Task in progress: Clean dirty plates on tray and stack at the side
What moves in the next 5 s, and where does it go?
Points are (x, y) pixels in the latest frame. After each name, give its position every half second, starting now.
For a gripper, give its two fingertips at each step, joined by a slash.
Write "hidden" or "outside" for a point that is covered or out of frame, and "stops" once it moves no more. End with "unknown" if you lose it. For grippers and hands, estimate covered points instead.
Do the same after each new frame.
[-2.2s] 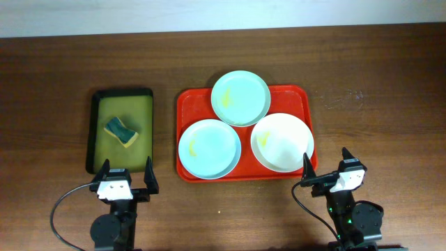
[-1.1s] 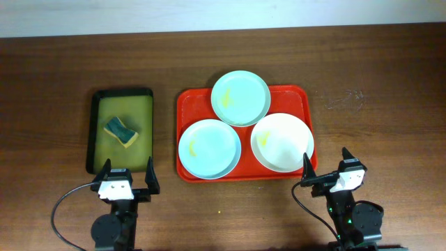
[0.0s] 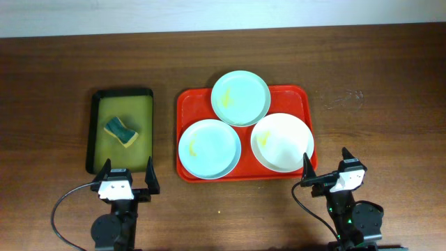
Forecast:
robot's left gripper: (110, 160)/(149, 159) (110, 160)/(149, 159) (110, 160)/(149, 159) (110, 160)/(149, 159) (110, 160)/(149, 159) (110, 160)/(149, 158) (151, 161)/(183, 197) (137, 119)/(172, 126) (97, 123)/(129, 106) (103, 137)/(129, 120) (123, 129)/(124, 129)

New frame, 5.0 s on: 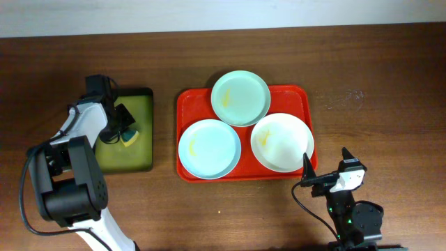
green and yellow sponge: (124, 132) (121, 127) (124, 128) (121, 110) (170, 129) (221, 155) (219, 151) (218, 148) stops
robot's left gripper: (123, 129)/(124, 129) (121, 123)/(121, 123) (111, 100)/(111, 100) (116, 100)/(116, 100) (207, 129)/(207, 129) (222, 152)/(225, 152) (179, 127)/(210, 120) (130, 144)/(165, 129) stops
robot's right gripper: (306, 154)/(342, 149) (306, 154)/(342, 149) (306, 154)/(342, 149) (306, 154)/(342, 149) (306, 154)/(342, 149) (306, 154)/(342, 149) (306, 154)/(342, 149) (310, 150)/(347, 145) (339, 200)/(383, 167) (312, 141)/(352, 124) (251, 125)/(269, 124)

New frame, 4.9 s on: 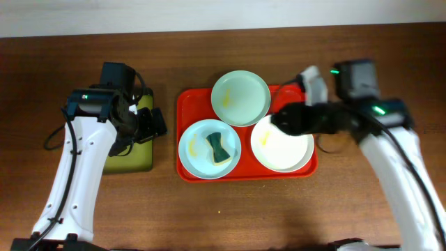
robot's left gripper: (128, 145)/(163, 131) (128, 145)/(163, 131) (128, 145)/(163, 131) (130, 146)/(165, 131) (140, 154)/(168, 142) (167, 154)/(185, 149) (192, 152)/(207, 148) (200, 151)/(212, 147) (213, 149)/(223, 146) (209, 150)/(219, 145) (214, 147)/(220, 144)
robot's right gripper: (266, 121)/(283, 120) (224, 137)/(247, 134) (231, 138)/(242, 135) (232, 141)/(240, 138) (233, 141)/(239, 139) (236, 140)/(236, 140) stops

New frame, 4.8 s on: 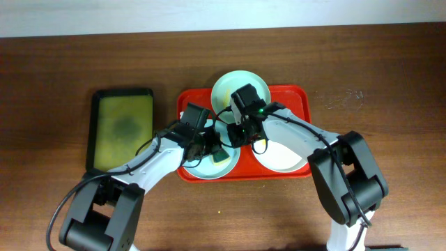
green and yellow sponge: (216, 150) (210, 155) (207, 157) (210, 154) (211, 154) (211, 154) (198, 148) (194, 145) (200, 143) (188, 139) (165, 142)
light blue plate: (210, 149) (210, 149) (210, 149) (210, 149) (210, 149) (210, 149) (209, 149) (208, 149) (209, 149) (211, 149) (214, 130)
robot's left gripper: (213, 147)/(221, 143) (208, 152)/(215, 149) (205, 152)/(205, 152) (197, 154)/(212, 148) (206, 152)/(214, 149) (212, 149)/(212, 149) (188, 147)/(188, 147) (196, 137)/(196, 137) (197, 143)/(197, 143) (177, 135)/(177, 135) (166, 133)/(166, 133)
robot's right gripper: (235, 139)/(235, 139) (235, 139)/(235, 139) (235, 139)/(235, 139) (235, 139)/(235, 139) (235, 139)/(235, 139) (235, 139)/(235, 139) (235, 139)/(235, 139) (235, 139)/(235, 139) (235, 139)/(235, 139) (236, 141)/(236, 141) (248, 116)/(248, 116)

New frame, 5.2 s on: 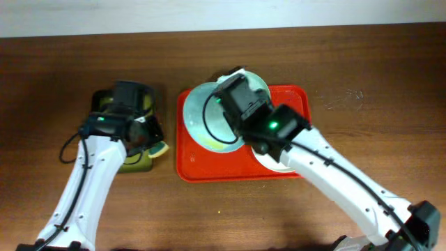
green and yellow sponge: (153, 145) (123, 148) (123, 148) (123, 149) (124, 149) (124, 150) (124, 150) (124, 150) (127, 149) (147, 143) (179, 134)
light blue plate: (215, 117) (215, 86) (218, 76) (232, 86) (321, 86) (341, 96) stops
pale green plate: (240, 98) (240, 98) (240, 98) (240, 98) (240, 98) (240, 98) (240, 98) (240, 98) (224, 114) (209, 140) (215, 134)
robot's left gripper: (151, 138)/(151, 138) (119, 143)/(119, 143) (119, 143)/(119, 143) (120, 144)/(120, 144) (120, 145)/(120, 145) (120, 144)/(120, 144) (120, 144)/(120, 144) (121, 145)/(121, 145) (121, 144)/(121, 144) (147, 138)/(147, 138) (180, 125)/(180, 125)
robot's right gripper: (247, 102)/(247, 102) (234, 70)/(234, 70) (226, 69)/(226, 69) (269, 74)/(269, 74) (371, 100)/(371, 100) (354, 95)/(374, 111) (272, 88)/(291, 88) (265, 100)/(274, 99) (244, 107)/(244, 107) (239, 131)/(239, 131) (244, 129)/(244, 128)

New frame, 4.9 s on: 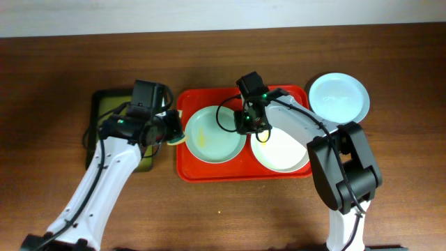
green and yellow sponge: (174, 134) (201, 136) (197, 140) (194, 140) (192, 138) (190, 135) (149, 127) (120, 135) (115, 137) stops
pale green plate: (215, 135) (216, 134) (216, 134) (215, 134) (214, 133) (213, 133) (221, 121) (231, 103) (237, 92) (231, 95) hidden
robot's left gripper: (173, 126)/(173, 126) (203, 131)/(203, 131) (204, 134)/(204, 134) (198, 126)/(198, 126) (209, 127)/(209, 127) (184, 129)/(184, 129) (150, 115)/(150, 115) (108, 133)/(108, 133) stops
robot's right gripper: (242, 129)/(246, 128) (243, 128)/(244, 128) (243, 128)/(243, 128) (241, 128)/(241, 128) (241, 128)/(241, 128) (241, 127)/(241, 127) (246, 115)/(246, 114) (237, 81)/(237, 81) (234, 73)/(234, 73) (232, 81)/(232, 81) (315, 74)/(315, 74)

